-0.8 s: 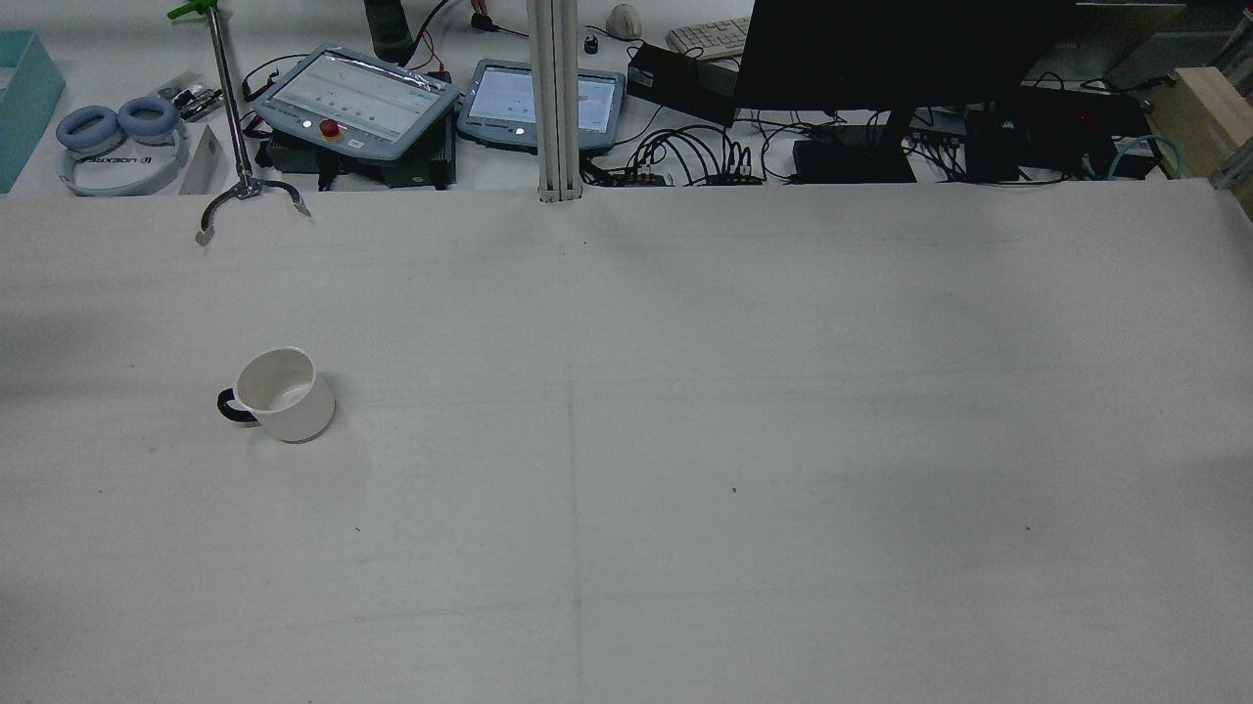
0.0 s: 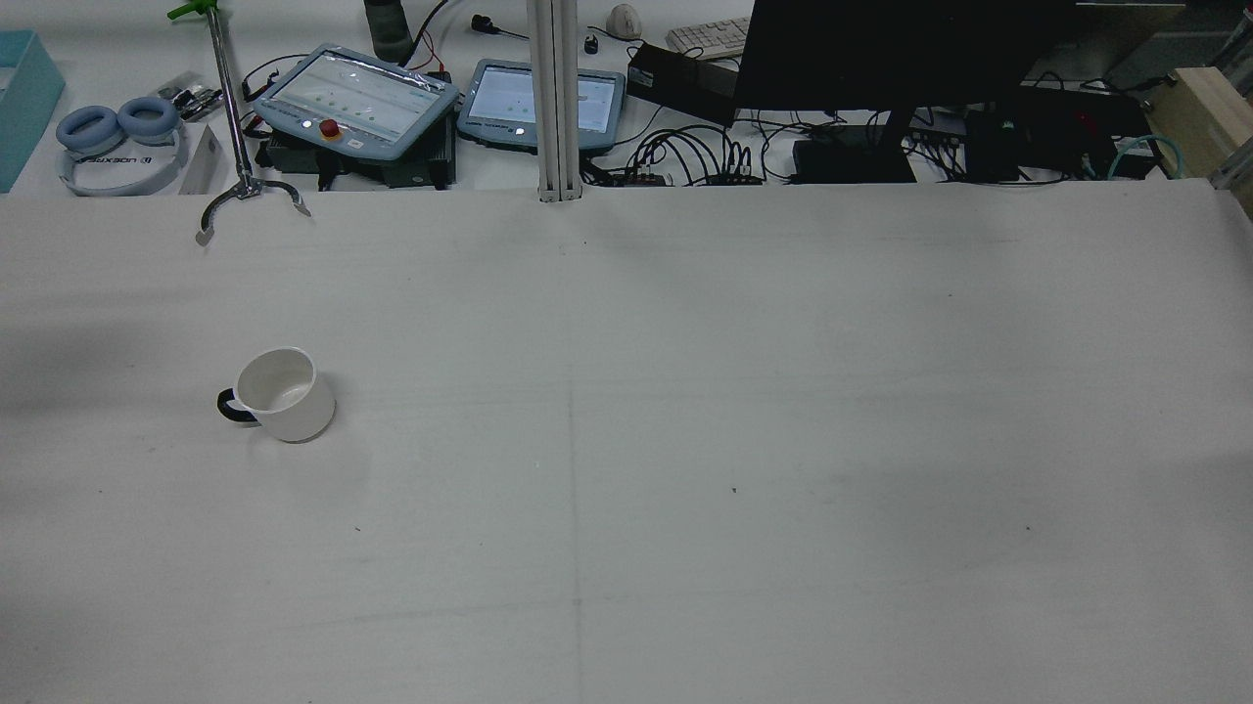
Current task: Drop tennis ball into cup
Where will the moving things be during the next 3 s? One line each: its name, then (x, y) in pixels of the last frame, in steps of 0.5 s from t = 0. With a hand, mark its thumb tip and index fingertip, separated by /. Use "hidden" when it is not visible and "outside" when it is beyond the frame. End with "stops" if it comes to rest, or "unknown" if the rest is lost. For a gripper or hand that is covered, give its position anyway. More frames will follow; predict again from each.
yellow tennis ball: hidden hidden (200, 319) (233, 358) (269, 388) (284, 391) (286, 389)
robot hand: outside outside (223, 364)/(243, 350) (248, 361)/(277, 346) (256, 357)/(302, 304) outside outside

